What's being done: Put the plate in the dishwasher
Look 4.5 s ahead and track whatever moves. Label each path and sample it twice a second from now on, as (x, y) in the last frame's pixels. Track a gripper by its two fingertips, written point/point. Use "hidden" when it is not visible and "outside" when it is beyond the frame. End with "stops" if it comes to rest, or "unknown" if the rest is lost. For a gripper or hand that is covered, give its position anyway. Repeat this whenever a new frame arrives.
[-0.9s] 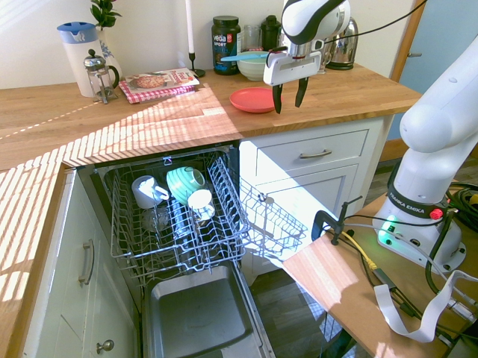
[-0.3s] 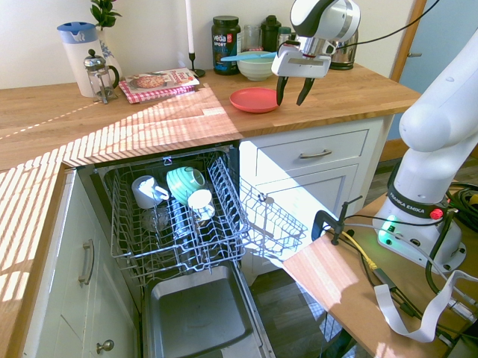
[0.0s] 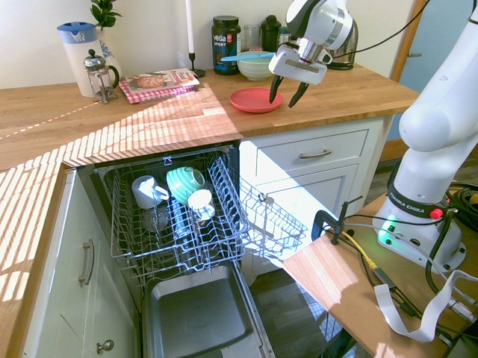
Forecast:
red plate: (255, 99) (255, 99) (255, 99) (254, 100) (251, 104) (243, 99) (200, 110) (172, 165) (163, 214) (158, 219)
robot gripper: (270, 103)/(290, 107) (270, 103)/(289, 107) (268, 101)/(283, 105) (270, 103)/(279, 105) (272, 104)/(276, 104) (262, 86)/(265, 85) (210, 83)/(212, 81) (168, 134)/(171, 133) (143, 192)/(146, 190) (132, 200)/(135, 197)

